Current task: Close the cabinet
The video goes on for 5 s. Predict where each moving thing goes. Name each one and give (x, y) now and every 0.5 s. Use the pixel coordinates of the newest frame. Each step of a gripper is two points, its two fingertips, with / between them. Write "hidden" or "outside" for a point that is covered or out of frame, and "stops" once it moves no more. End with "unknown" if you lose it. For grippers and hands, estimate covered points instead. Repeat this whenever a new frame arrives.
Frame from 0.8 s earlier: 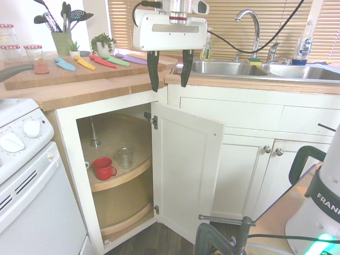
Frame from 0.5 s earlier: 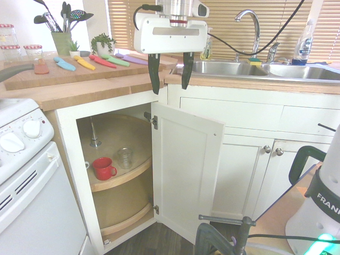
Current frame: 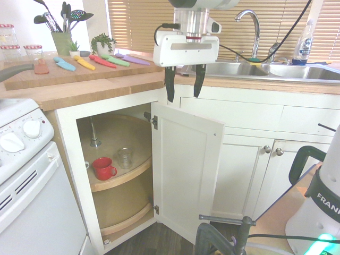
robot gripper: (171, 102)/(195, 97) (189, 112)/(211, 108) (201, 113)/(223, 110) (204, 110)/(224, 109) (205, 112)/(224, 112) (203, 119)/(221, 119) (202, 123)/(219, 123) (202, 123)/(217, 123) (203, 122)/(211, 122) (205, 122)/(208, 122) (202, 124)/(205, 123)

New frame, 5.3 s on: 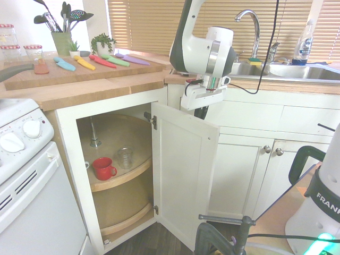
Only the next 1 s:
white cabinet door: (184, 173) (165, 178) (147, 183)
robot gripper: (198, 125)/(200, 124) (176, 127)/(179, 126) (154, 128)/(157, 127)

